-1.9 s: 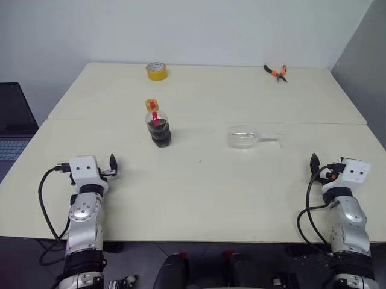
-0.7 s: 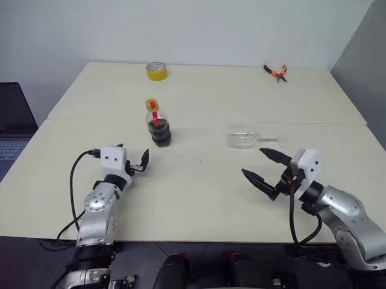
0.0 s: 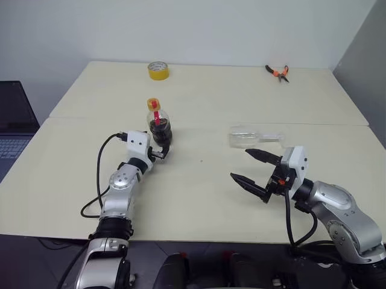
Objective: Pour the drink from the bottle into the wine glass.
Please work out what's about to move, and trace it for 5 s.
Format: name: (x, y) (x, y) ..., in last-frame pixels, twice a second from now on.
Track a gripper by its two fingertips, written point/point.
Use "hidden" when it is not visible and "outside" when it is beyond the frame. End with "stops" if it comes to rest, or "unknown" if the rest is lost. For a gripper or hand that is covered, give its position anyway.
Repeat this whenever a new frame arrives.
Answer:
plastic bottle of dark drink: (158, 125) (159, 123) (162, 123) (179, 131) (220, 160) (224, 170) (225, 172) stops
yellow bottle cap: (152, 105) (154, 103) (158, 102) (177, 111) (223, 140) (232, 150) (234, 152) stops
left gripper: (145, 132)/(168, 140) (150, 124)/(174, 131) (154, 121)/(175, 126) (173, 130)/(189, 136) (222, 159)/(230, 172) (228, 168)/(234, 180) stops
right gripper: (230, 173)/(245, 150) (229, 170)/(244, 146) (228, 167)/(244, 144) (231, 168)/(247, 145) (242, 179)/(258, 153) (226, 163)/(245, 139) (222, 160)/(239, 139) (225, 157)/(237, 143) (226, 157)/(236, 144) (220, 164)/(235, 140) (218, 152)/(239, 130)

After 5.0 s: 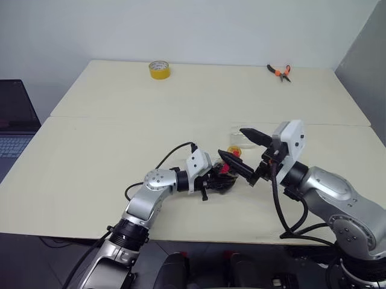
yellow bottle cap: (234, 153) (234, 153) (234, 152) (233, 154) (236, 158) (241, 154) stops
right gripper: (218, 150)/(239, 129) (219, 156)/(236, 139) (225, 151)/(232, 143) (225, 156)/(228, 145) (233, 167)/(236, 146) (223, 160)/(239, 137) (228, 152)/(249, 133) (246, 155)/(266, 138) (247, 160)/(266, 142) (237, 154)/(257, 135) (241, 157)/(261, 137)

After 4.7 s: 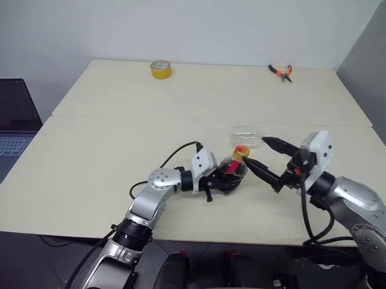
plastic bottle of dark drink: (232, 172) (232, 173) (232, 173) (232, 173) (232, 173) (232, 173) (232, 173) (232, 171) (233, 171) (233, 170) (215, 158)
yellow bottle cap: (241, 152) (242, 153) (243, 153) (242, 154) (242, 154) (242, 154) (243, 150) (251, 144) (280, 170) (291, 184) (293, 185)
left gripper: (235, 167)/(241, 179) (235, 168)/(242, 179) (236, 168)/(242, 180) (235, 168)/(242, 181) (235, 168)/(242, 181) (235, 168)/(242, 181) (235, 168)/(242, 180) (236, 167)/(242, 179) (236, 166)/(243, 178) (236, 167)/(243, 178) (215, 156)/(225, 167)
right gripper: (242, 157)/(262, 138) (241, 156)/(260, 137) (239, 156)/(258, 136) (241, 159)/(260, 140) (235, 159)/(253, 140) (231, 158)/(246, 141) (233, 150)/(242, 142) (242, 143)/(253, 138) (271, 168)/(281, 163) (280, 184)/(294, 179) (261, 183)/(281, 169)

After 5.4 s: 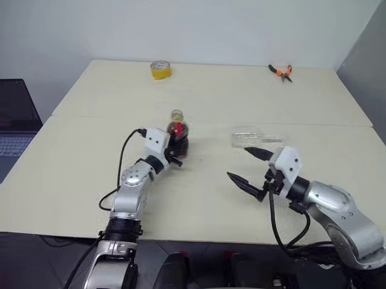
plastic bottle of dark drink: (178, 135) (154, 122) (148, 121) (148, 121) (148, 121) (148, 121) (146, 122) stops
clear wine glass: (253, 137) (253, 137) (253, 137) (253, 137) (253, 137) (253, 137) (252, 133) (240, 126) (221, 125) (219, 132) (218, 139)
left gripper: (171, 136)/(188, 144) (145, 124)/(164, 128) (138, 131)/(164, 135) (152, 147)/(175, 154) (187, 144)/(205, 161) (196, 143)/(210, 166) (194, 141)/(209, 162) (176, 145)/(191, 166) (160, 152)/(172, 175) (164, 149)/(175, 174) (168, 145)/(177, 173)
right gripper: (227, 172)/(244, 148) (199, 167)/(214, 140) (199, 167)/(214, 140) (226, 169)/(242, 144) (255, 154)/(268, 130) (262, 147)/(270, 125) (266, 138)/(270, 125) (246, 136)/(250, 131) (214, 143)/(222, 141) (213, 149)/(220, 146) (212, 155)/(219, 152)

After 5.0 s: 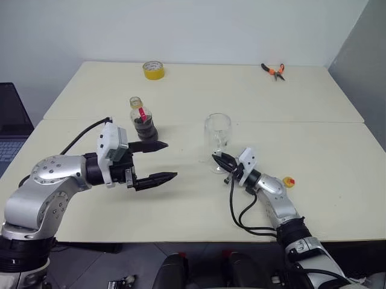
plastic bottle of dark drink: (144, 122) (144, 122) (144, 122) (144, 122) (144, 122) (146, 122) (148, 121) (150, 121) (157, 120) (180, 109) (203, 105)
clear wine glass: (218, 139) (220, 137) (223, 135) (225, 134) stops
left gripper: (168, 145)/(177, 173) (172, 147)/(180, 175) (173, 149)/(182, 177) (171, 146)/(183, 172) (124, 141)/(151, 149) (125, 135)/(152, 140) (132, 130)/(156, 135) (139, 125)/(159, 130) (148, 120)/(167, 125) (171, 107)/(188, 116) (194, 99)/(207, 112)
right gripper: (212, 155)/(219, 152) (210, 157)/(222, 149) (208, 160)/(225, 147) (217, 167)/(232, 151) (228, 182)/(246, 160) (226, 178)/(244, 155) (224, 177)/(242, 152) (222, 176)/(240, 148) (222, 174)/(240, 145) (223, 167)/(243, 141) (225, 157)/(247, 134)

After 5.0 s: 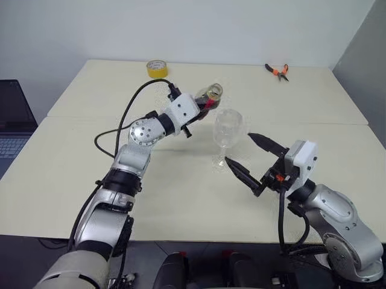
plastic bottle of dark drink: (203, 105) (204, 98) (206, 91) (207, 90) (209, 88) (210, 86) (209, 85) (209, 83) (206, 83) (207, 93) (195, 79)
left gripper: (194, 99)/(207, 112) (200, 88)/(205, 101) (206, 81)/(203, 96) (210, 79)/(202, 94) (212, 76)/(202, 91) (211, 74)/(201, 89) (210, 72)/(200, 87) (208, 70)/(199, 86) (205, 71)/(198, 87) (207, 83)/(203, 98) (186, 80)/(200, 90)
right gripper: (225, 157)/(247, 134) (223, 146)/(248, 126) (220, 148)/(245, 128) (219, 150)/(243, 129) (221, 147)/(246, 128) (222, 146)/(247, 128) (222, 146)/(247, 128) (222, 147)/(247, 128) (222, 148)/(247, 128) (221, 148)/(246, 128) (216, 154)/(240, 131)

